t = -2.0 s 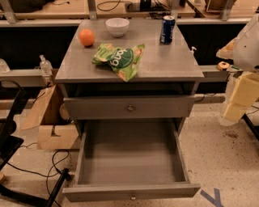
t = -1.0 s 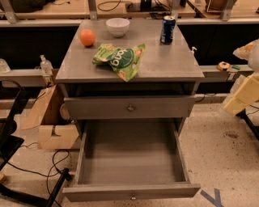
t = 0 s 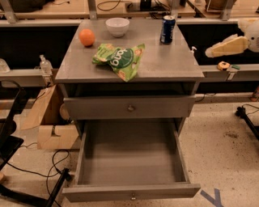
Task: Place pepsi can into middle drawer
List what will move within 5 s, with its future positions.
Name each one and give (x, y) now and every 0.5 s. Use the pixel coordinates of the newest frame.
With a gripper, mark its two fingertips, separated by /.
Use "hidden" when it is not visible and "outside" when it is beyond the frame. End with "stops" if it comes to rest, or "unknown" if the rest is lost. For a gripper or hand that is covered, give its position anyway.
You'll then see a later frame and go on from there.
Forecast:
blue Pepsi can: (168, 30) (168, 30) (168, 30) (168, 30) (168, 30) (168, 30) (168, 30) (168, 30) (168, 30) (166, 30) (159, 29)
robot gripper with yellow fingers: (207, 53)/(210, 50) (208, 53)/(212, 50) (191, 48)/(195, 44) (170, 40)/(175, 34) (155, 28)/(165, 19) (156, 26)/(165, 18) (150, 26)/(162, 19) (146, 22)/(160, 17) (147, 21)/(162, 17) (146, 22)/(161, 17) (140, 27)/(157, 20)

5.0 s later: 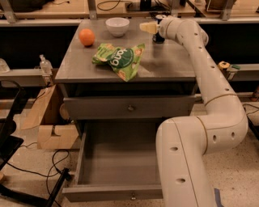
blue Pepsi can: (159, 29) (153, 30) (153, 29) (152, 29) (151, 27) (156, 19) (161, 15) (161, 12) (161, 9) (164, 9) (168, 16)
robot gripper with yellow fingers: (140, 27)/(157, 20) (146, 25)/(154, 21) (146, 25)/(153, 21) (145, 25)/(152, 21) (144, 23)/(151, 20) (149, 14)/(156, 11) (155, 11)/(160, 7) (154, 8)/(159, 4) (154, 4)/(159, 0) (154, 5)/(157, 1) (157, 11)/(160, 5)

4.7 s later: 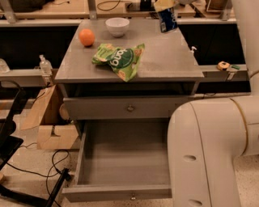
blue Pepsi can: (166, 12) (169, 19) (171, 20) (173, 18) (174, 5) (187, 7) (188, 46) (183, 85) (179, 90) (173, 101) (161, 126)
robot gripper with yellow fingers: (155, 7)/(158, 2) (158, 12)/(161, 7) (160, 13)/(163, 7) (162, 10)/(165, 5) (164, 0)/(168, 0) (178, 0)/(181, 0) (183, 38)/(186, 36) (181, 77)/(184, 73) (177, 82)/(181, 77) (171, 95)/(175, 89) (158, 123)/(163, 115)

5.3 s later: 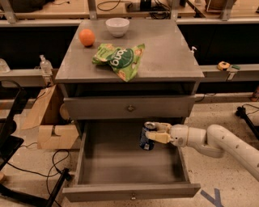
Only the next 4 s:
blue Pepsi can: (148, 136) (143, 136) (129, 135) (118, 140) (109, 146) (105, 150) (104, 150) (104, 151) (104, 154)
robot gripper with yellow fingers: (146, 135)/(149, 125) (141, 135)/(144, 125) (127, 135)/(130, 124) (115, 141)/(118, 129) (106, 149)/(109, 135) (102, 153)/(105, 139) (102, 152)/(104, 139) (101, 155)/(105, 137) (102, 162)/(110, 133)

